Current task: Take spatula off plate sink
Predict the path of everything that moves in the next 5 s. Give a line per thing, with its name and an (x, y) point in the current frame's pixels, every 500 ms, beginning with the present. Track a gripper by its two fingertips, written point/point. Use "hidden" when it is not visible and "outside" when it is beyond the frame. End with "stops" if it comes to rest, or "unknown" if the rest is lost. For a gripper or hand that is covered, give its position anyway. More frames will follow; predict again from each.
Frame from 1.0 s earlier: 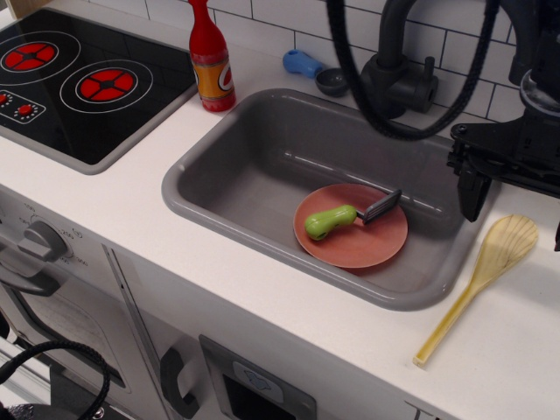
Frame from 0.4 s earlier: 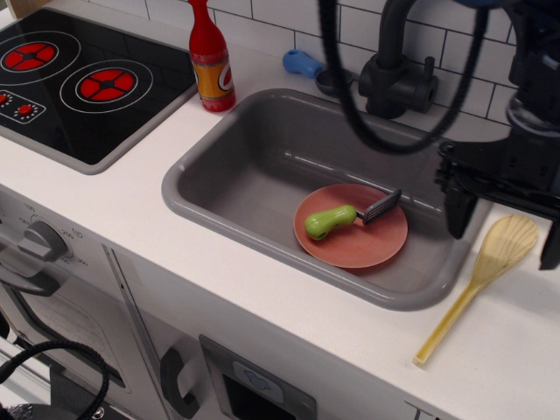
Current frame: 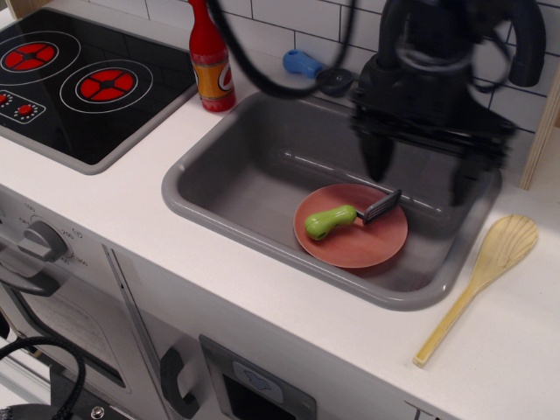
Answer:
green-handled spatula: (352, 215) (352, 215) (352, 215) (352, 215) (352, 215) (352, 215) (338, 208) (334, 174) (293, 166) (267, 181) (263, 195)
black robot gripper: (376, 180)/(458, 204) (322, 168)/(381, 202) (319, 181)/(365, 220) (311, 190)/(355, 228) (305, 203)/(347, 240) (305, 212)/(349, 248) (316, 222)/(336, 240) (314, 189)/(334, 205) (271, 181)/(294, 197) (247, 199)/(271, 211) (244, 214)/(269, 224)

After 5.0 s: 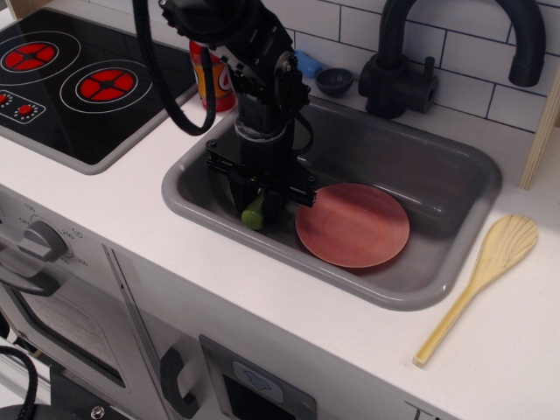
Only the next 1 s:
black robot gripper: (244, 214)/(269, 224) (230, 205)/(288, 226) (232, 179)/(292, 194)

